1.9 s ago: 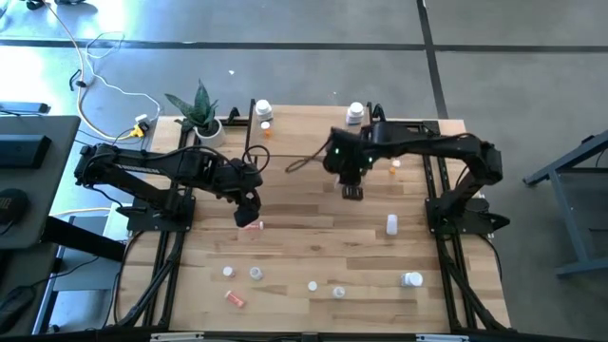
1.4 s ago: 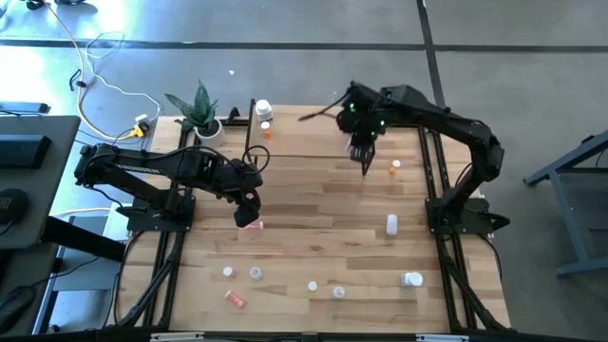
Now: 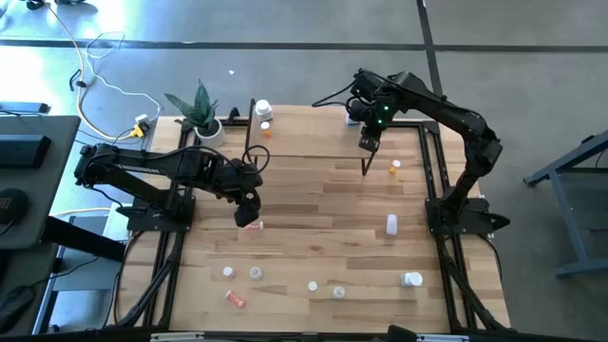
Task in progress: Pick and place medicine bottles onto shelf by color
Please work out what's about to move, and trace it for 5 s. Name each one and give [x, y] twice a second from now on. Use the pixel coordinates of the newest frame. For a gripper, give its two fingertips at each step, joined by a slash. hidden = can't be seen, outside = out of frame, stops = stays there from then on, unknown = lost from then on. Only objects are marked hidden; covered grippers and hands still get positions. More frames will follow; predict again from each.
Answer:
pink bottle with white cap: [229, 273] [229, 273] [229, 273] [229, 273] [229, 273] [229, 273] [229, 273] [229, 273] [229, 273] [230, 271] [236, 258]
robot's left gripper: [256, 193]/[260, 206] [256, 194]/[260, 207] [250, 202]/[254, 215] [234, 221]/[237, 235] [223, 242]/[225, 257] [222, 254]/[225, 268] [224, 259]/[226, 273] [226, 264]/[228, 278] [229, 266]/[231, 278] [230, 269]/[231, 275] [236, 259]/[237, 266]
robot's right gripper: [363, 140]/[365, 136] [362, 140]/[363, 134] [360, 139]/[362, 131] [354, 126]/[357, 118] [355, 115]/[358, 107] stops

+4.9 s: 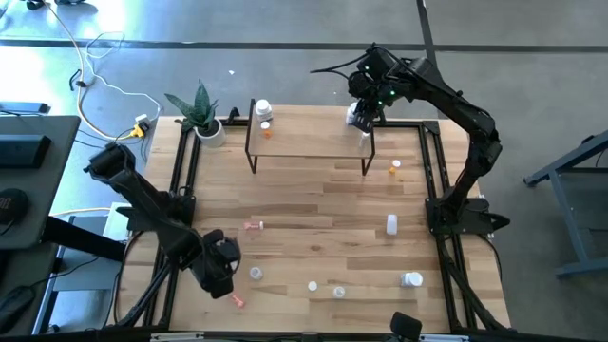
pink bottle with white cap: [234, 266] [244, 225] [250, 194] [252, 170] [255, 145] stops
robot's left gripper: [233, 264]/[235, 271] [244, 225]/[245, 232] [249, 179]/[251, 186] [251, 138]/[253, 145] [257, 134]/[259, 141] [258, 142]/[260, 149] [256, 142]/[258, 149] [255, 141]/[257, 147] [254, 139]/[257, 150] [252, 136]/[256, 148] [242, 131]/[247, 143]
robot's right gripper: [354, 114]/[358, 106] [354, 114]/[358, 106] [353, 114]/[358, 107] [352, 115]/[357, 109] [351, 114]/[357, 109] [351, 115]/[357, 109] [352, 115]/[358, 110] [346, 126]/[351, 119] [344, 146]/[349, 139] [350, 162]/[355, 154] [369, 179]/[374, 171]

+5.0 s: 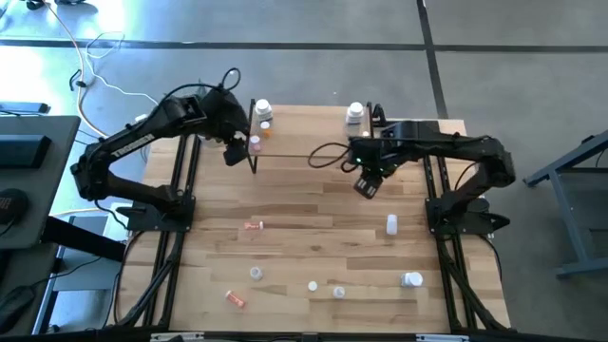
white cylindrical bottle: [391, 224] [391, 224] [391, 224] [391, 224] [391, 224] [378, 218] [357, 208] [336, 192] [320, 159] [295, 137] [289, 127]
robot's right gripper: [369, 179]/[374, 171] [384, 196]/[392, 193] [387, 213]/[401, 210] [387, 219]/[400, 218] [386, 219]/[399, 219] [386, 220]/[392, 221] [349, 205]/[354, 205] [330, 185]/[333, 183] [318, 153]/[321, 148] [290, 135]/[295, 128] [285, 120]/[290, 115]

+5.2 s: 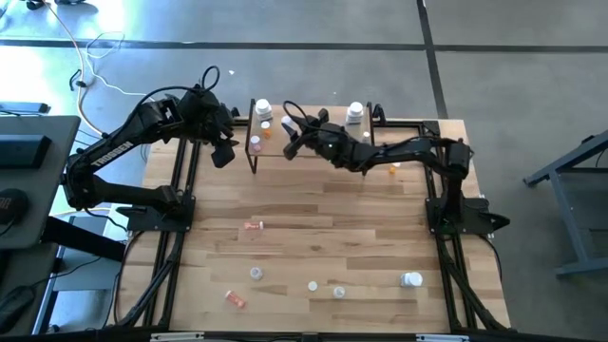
robot's left gripper: [233, 130]/[238, 143] [233, 130]/[238, 143] [233, 130]/[238, 143] [232, 131]/[237, 144] [233, 139]/[238, 151] [239, 179]/[240, 191] [240, 212]/[240, 225] [244, 239]/[244, 253] [252, 259]/[252, 273] [257, 266]/[256, 280] [257, 270]/[257, 282]
robot's right gripper: [283, 123]/[289, 118] [287, 121]/[292, 116] [288, 124]/[294, 118] [288, 126]/[296, 117] [294, 126]/[303, 117] [309, 117]/[319, 109] [325, 121]/[335, 112] [327, 126]/[336, 117] [329, 130]/[338, 121] [331, 133]/[340, 123] [332, 135]/[341, 126]

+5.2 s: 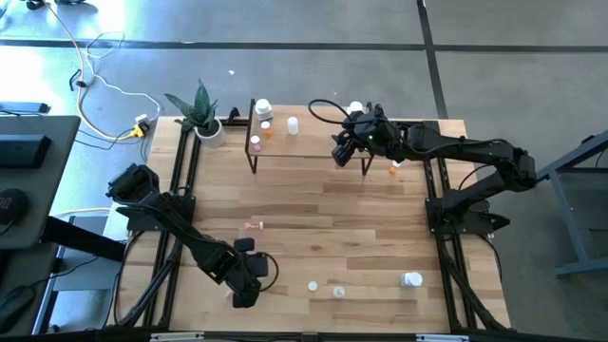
pale blue bottle with white cap: hidden hidden [271, 203] [269, 160] [266, 127] [271, 130] [275, 137] [277, 141] stops
robot's left gripper: [257, 271]/[257, 280] [262, 262]/[263, 270] [270, 211]/[273, 220] [268, 151]/[270, 160] [263, 118]/[266, 126] [270, 128]/[273, 136] [275, 137]/[277, 145] [277, 139]/[279, 147] [276, 137]/[278, 146] [274, 134]/[277, 147] [271, 132]/[275, 146]
robot's right gripper: [332, 135]/[342, 126] [331, 139]/[340, 129] [333, 141]/[342, 131] [333, 141]/[343, 132] [334, 140]/[344, 133] [337, 142]/[347, 136] [337, 142]/[347, 135] [338, 143]/[348, 136] [338, 144]/[348, 137] [332, 162]/[340, 154] [330, 203]/[334, 194]

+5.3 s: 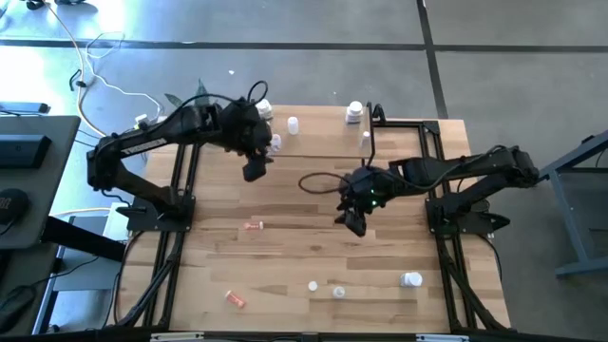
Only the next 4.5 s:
pale yellow bottle with white cap: [313, 287] [313, 287] [313, 287] [313, 287] hidden hidden hidden [301, 256] [297, 225] [301, 167]
robot's left gripper: [270, 146]/[273, 161] [265, 182]/[268, 197] [256, 212]/[259, 226] [245, 231]/[248, 244] [242, 234]/[245, 248] [242, 234]/[245, 247] [241, 232]/[244, 246] [242, 229]/[245, 242] [248, 212]/[252, 225] [263, 186]/[266, 199]
robot's right gripper: [335, 222]/[337, 211] [339, 252]/[337, 238] [324, 276]/[319, 262] [316, 290]/[310, 277] [315, 293]/[309, 280] [314, 293]/[309, 281] [313, 290]/[311, 284] [305, 275]/[303, 269] [294, 229]/[293, 223] [298, 166]/[300, 161]

